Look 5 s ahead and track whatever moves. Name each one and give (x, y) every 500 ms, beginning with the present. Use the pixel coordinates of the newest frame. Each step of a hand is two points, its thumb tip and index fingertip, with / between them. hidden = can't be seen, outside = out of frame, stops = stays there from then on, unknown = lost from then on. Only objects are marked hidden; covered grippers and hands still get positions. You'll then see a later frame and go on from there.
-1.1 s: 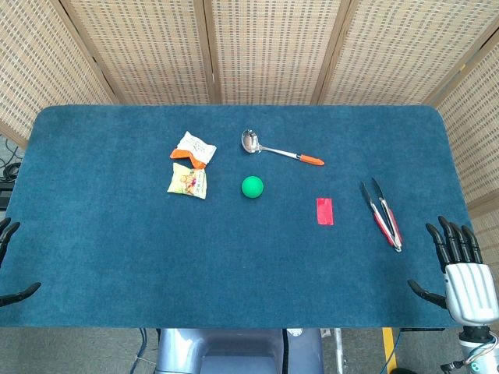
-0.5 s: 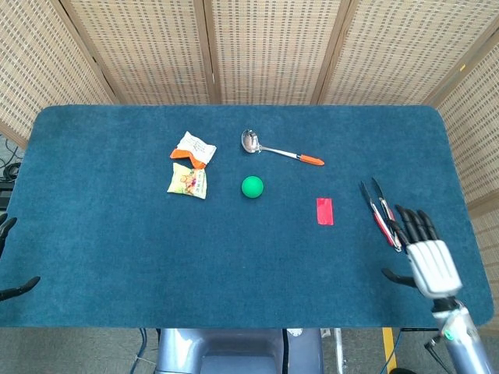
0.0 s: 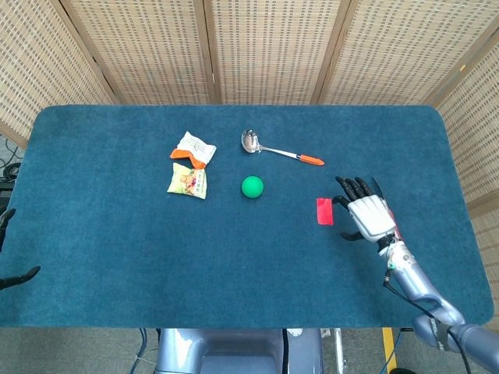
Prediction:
red piece of tape: (324, 211) (324, 211) (324, 211) (324, 208) (324, 207) (324, 208) (325, 208) (324, 197) (327, 178) (341, 178) (351, 196)
left robot hand: (39, 267)/(14, 210) (46, 264)/(25, 207) (49, 263)/(29, 206) (49, 263)/(29, 206) (49, 264)/(30, 207) (49, 264)/(29, 208) (50, 263)/(29, 207) (50, 263)/(30, 206) (50, 264)/(31, 207) (48, 267)/(29, 210) (46, 272)/(26, 214)
right robot hand: (342, 235)/(334, 200) (329, 230)/(320, 199) (323, 227)/(315, 197) (326, 219)/(319, 191) (326, 217)/(321, 189) (329, 219)/(325, 198) (333, 218)/(331, 203) (332, 203)/(330, 192) (335, 179)/(335, 171) (354, 188)/(360, 160) (370, 221)/(384, 162)

